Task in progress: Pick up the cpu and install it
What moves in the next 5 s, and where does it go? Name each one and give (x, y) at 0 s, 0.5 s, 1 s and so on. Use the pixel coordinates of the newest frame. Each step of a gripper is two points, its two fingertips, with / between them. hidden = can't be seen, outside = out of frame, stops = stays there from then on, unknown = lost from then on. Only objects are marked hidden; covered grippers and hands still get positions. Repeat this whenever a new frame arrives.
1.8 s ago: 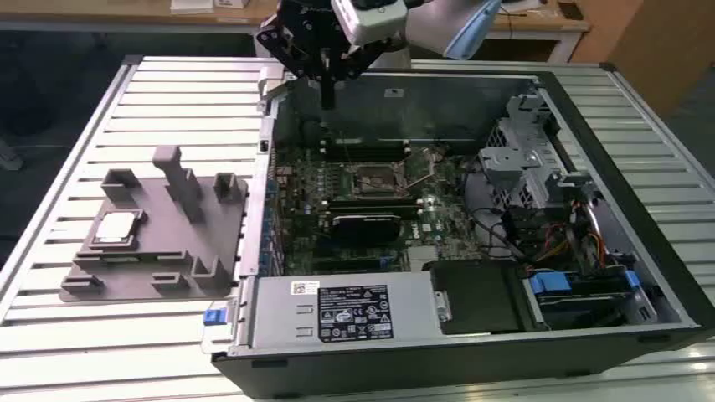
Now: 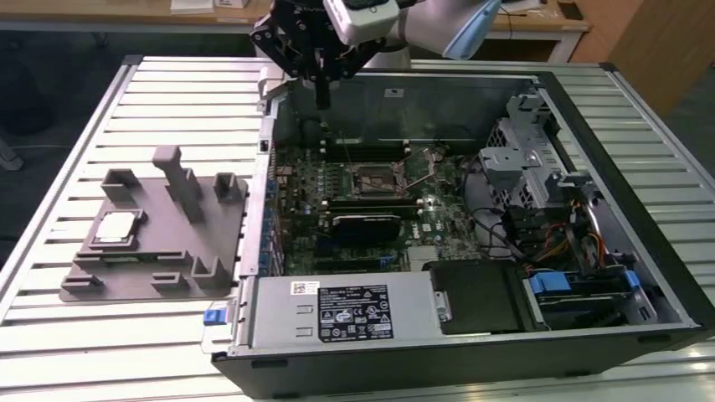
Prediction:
gripper: (325, 113)/(324, 113) (319, 113)/(318, 113) (312, 114)/(311, 114) (304, 114)/(304, 114) (297, 114)/(296, 114) (288, 114)/(288, 114) (279, 114)/(279, 114) (269, 114)/(269, 114) (258, 114)/(258, 114) (248, 115)/(248, 115) (239, 115)/(238, 115)

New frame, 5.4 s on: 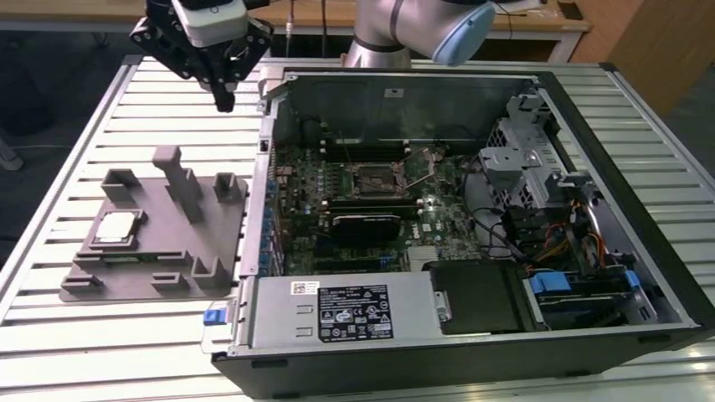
gripper: (231, 115)/(230, 115) (221, 116)/(220, 116) (212, 116)/(211, 116) (202, 117)/(202, 117) (193, 117)/(193, 117) (185, 118)/(185, 118) (178, 119)/(177, 119) (170, 120)/(170, 120) (164, 121)/(163, 121) (157, 122)/(157, 122) (152, 125)/(151, 125)

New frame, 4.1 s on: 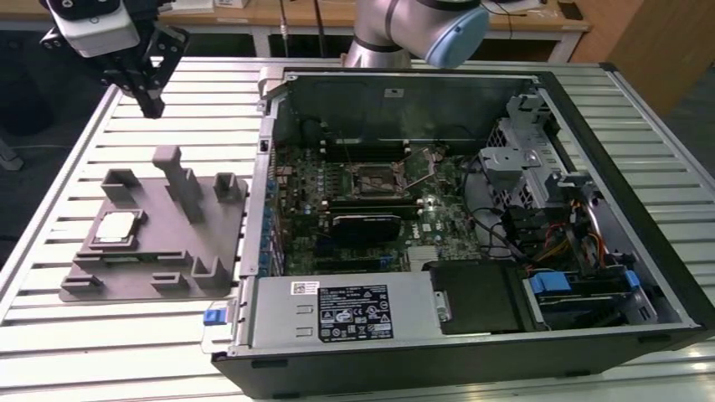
gripper: (162, 121)/(162, 121) (156, 123)/(155, 123) (151, 126)/(150, 126) (146, 129)/(145, 129) (142, 131)/(142, 131) (139, 135)/(138, 135) (136, 138)/(135, 138) (134, 141)/(133, 141) (132, 144)/(132, 144) (130, 147)/(130, 147) (128, 149)/(128, 149)

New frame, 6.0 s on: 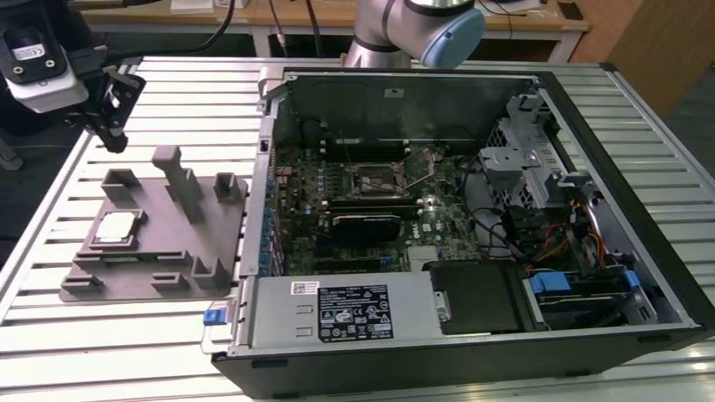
gripper: (126, 154)/(125, 154) (125, 156)/(124, 156) (124, 158)/(123, 158) (123, 160)/(122, 160) (123, 162)/(122, 162) (123, 165)/(122, 165) (123, 166)/(122, 166) stops

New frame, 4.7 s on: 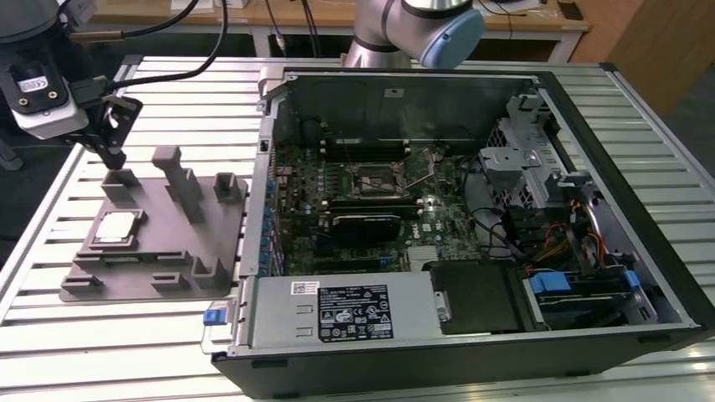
gripper: (124, 170)/(123, 170) (125, 171)/(124, 171) (125, 173)/(125, 173) (126, 174)/(125, 174) (126, 176)/(125, 176) (127, 177)/(126, 177) (127, 178)/(127, 178) stops

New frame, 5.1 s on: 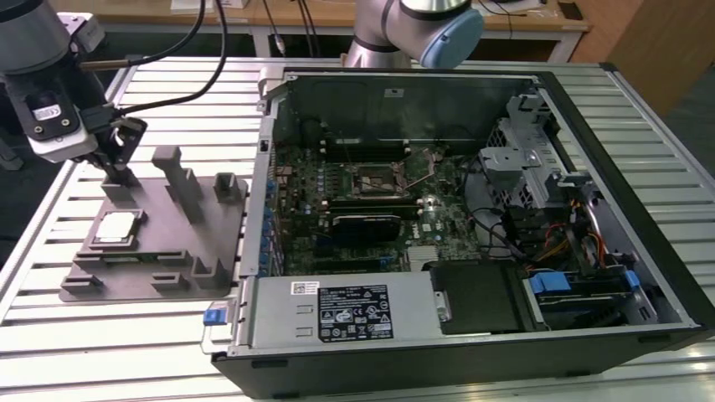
gripper: (129, 184)/(128, 184) (128, 186)/(128, 186) (128, 187)/(128, 187) (128, 189)/(127, 189) (127, 190)/(127, 190) (126, 192)/(126, 192) (125, 193)/(124, 193) stops

